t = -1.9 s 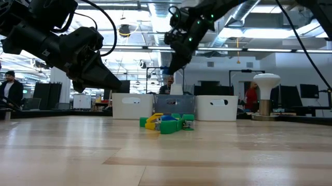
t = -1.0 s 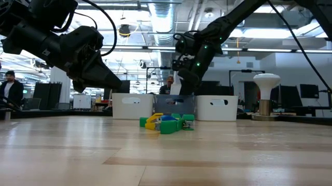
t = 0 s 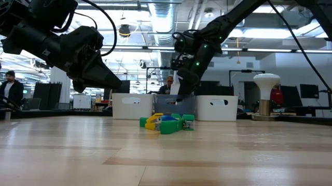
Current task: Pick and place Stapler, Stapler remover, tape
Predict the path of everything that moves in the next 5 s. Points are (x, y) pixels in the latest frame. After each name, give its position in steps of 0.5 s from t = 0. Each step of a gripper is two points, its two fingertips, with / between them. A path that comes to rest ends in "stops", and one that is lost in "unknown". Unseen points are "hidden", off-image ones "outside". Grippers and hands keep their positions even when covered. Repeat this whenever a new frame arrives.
robot's left gripper: (120, 88)/(121, 85) (118, 87)/(118, 84) (130, 74)/(129, 72) (138, 74)/(135, 72) (129, 84)/(123, 83) (119, 89)/(109, 89) (149, 95)/(140, 98) (152, 114)/(144, 119) (154, 117)/(143, 123) (151, 121)/(140, 127) (152, 132)/(143, 135)
robot's right gripper: (176, 101)/(178, 101) (174, 71)/(176, 70) (219, 78)/(221, 79) (223, 83)/(227, 86) (193, 79)/(199, 83) (185, 76)/(190, 83) (197, 88)/(200, 92) (204, 94)/(208, 98) (204, 94)/(207, 98) stops

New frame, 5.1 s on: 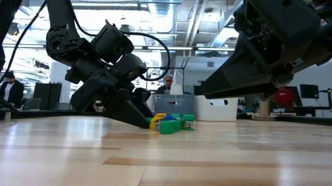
robot's left gripper: (151, 132)/(143, 134) (149, 133)/(144, 135) (148, 130)/(145, 131) (158, 80)/(156, 80) (164, 57)/(165, 56) (172, 76)/(173, 76) (172, 94)/(172, 94) (175, 97)/(175, 97) (172, 98)/(173, 99) (166, 58)/(167, 57) (160, 40)/(159, 34)
robot's right gripper: (202, 91)/(206, 96) (203, 92)/(206, 97) (203, 93)/(207, 98) (203, 93)/(207, 98) (203, 92)/(206, 97) (202, 107)/(206, 109) (213, 123)/(216, 121) (211, 126)/(215, 123) (212, 127)/(216, 124) (209, 125)/(213, 124) (206, 110)/(211, 113)

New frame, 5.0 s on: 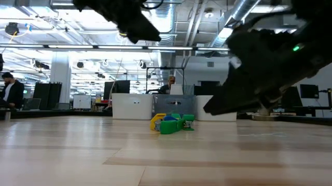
robot's left gripper: (160, 40)/(159, 34) (141, 51)/(137, 40) (125, 107)/(121, 102) (135, 118)/(136, 116) (127, 126)/(126, 127) (138, 101)/(137, 100) (116, 92)/(113, 91) (109, 93)/(105, 92) stops
robot's right gripper: (206, 110)/(211, 113) (216, 87)/(221, 91) (211, 111)/(215, 114) (184, 129)/(190, 131) (192, 125)/(195, 128) (174, 41)/(175, 43) (166, 84)/(169, 86) (159, 103)/(169, 109) (172, 100)/(182, 106) (166, 114)/(176, 118) (168, 112)/(175, 116)

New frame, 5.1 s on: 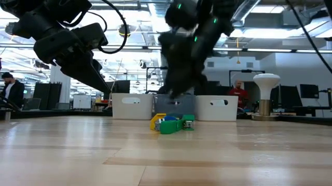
green staple remover: (174, 120) (174, 120) (174, 120) (174, 120) (174, 120) (171, 112) (165, 61) (172, 99) (173, 103) (174, 108) (174, 109)
robot's left gripper: (109, 93)/(106, 91) (110, 92)/(107, 90) (112, 90)/(109, 88) (113, 89)/(109, 87) (113, 89)/(109, 87) (112, 90)/(109, 87) (112, 90)/(109, 88) (112, 89)/(109, 87) (113, 89)/(109, 87) (113, 89)/(109, 87) (116, 86)/(113, 83)
robot's right gripper: (164, 95)/(170, 100) (165, 82)/(163, 81) (167, 111)/(163, 106) (171, 124)/(166, 119) (171, 125)/(170, 123) (175, 113)/(174, 112) (167, 62)/(168, 62) (170, 99)/(172, 100) (169, 104)/(172, 104) (166, 97)/(171, 97) (180, 70)/(183, 71)

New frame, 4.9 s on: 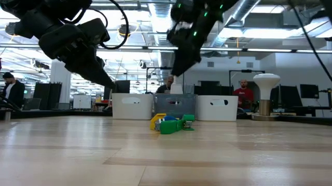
yellow staple remover: (158, 119) (158, 119) (158, 119) (158, 119) (158, 119) (158, 119) (160, 112) (166, 73) (162, 29) (166, 54) (170, 77)
robot's left gripper: (114, 88)/(111, 86) (132, 85)/(129, 81) (173, 92)/(173, 91) (176, 119)/(179, 119) (166, 122)/(169, 124) (159, 123)/(161, 126) (159, 124)/(159, 125) (167, 76)/(168, 76) (162, 27)/(163, 25) (162, 42)/(163, 42) (171, 79)/(172, 78)
robot's right gripper: (173, 75)/(176, 76) (209, 63)/(212, 66) (223, 77)/(227, 80) (226, 73)/(228, 79) (223, 65)/(225, 72) (222, 64)/(224, 71) (222, 63)/(224, 70) (221, 61)/(223, 69) (217, 54)/(221, 65) (207, 62)/(211, 69) (204, 64)/(209, 70)

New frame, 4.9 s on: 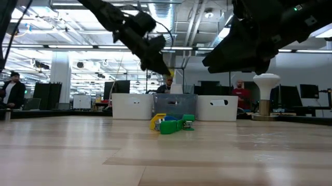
yellow staple remover: (170, 74) (172, 91) (173, 98) (174, 105) (175, 112) stops
small yellow stapler: (157, 122) (157, 122) (157, 122) (157, 122) (157, 122) (157, 122) (157, 122) (150, 120) (144, 118) (144, 118) (146, 102)
robot's left gripper: (169, 74)/(170, 73) (171, 92)/(172, 91) (168, 94)/(170, 94) (166, 92)/(170, 92) (156, 68)/(158, 66) (139, 80)/(134, 77) (155, 100)/(145, 105) (162, 116)/(152, 118) (158, 119)/(149, 121) (157, 119)/(150, 120) (158, 115)/(153, 116)
robot's right gripper: (203, 64)/(208, 71) (205, 64)/(209, 71) (205, 64)/(209, 70) (205, 64)/(209, 70) (203, 98)/(208, 101) (192, 99)/(195, 101) (195, 100)/(198, 101) stops

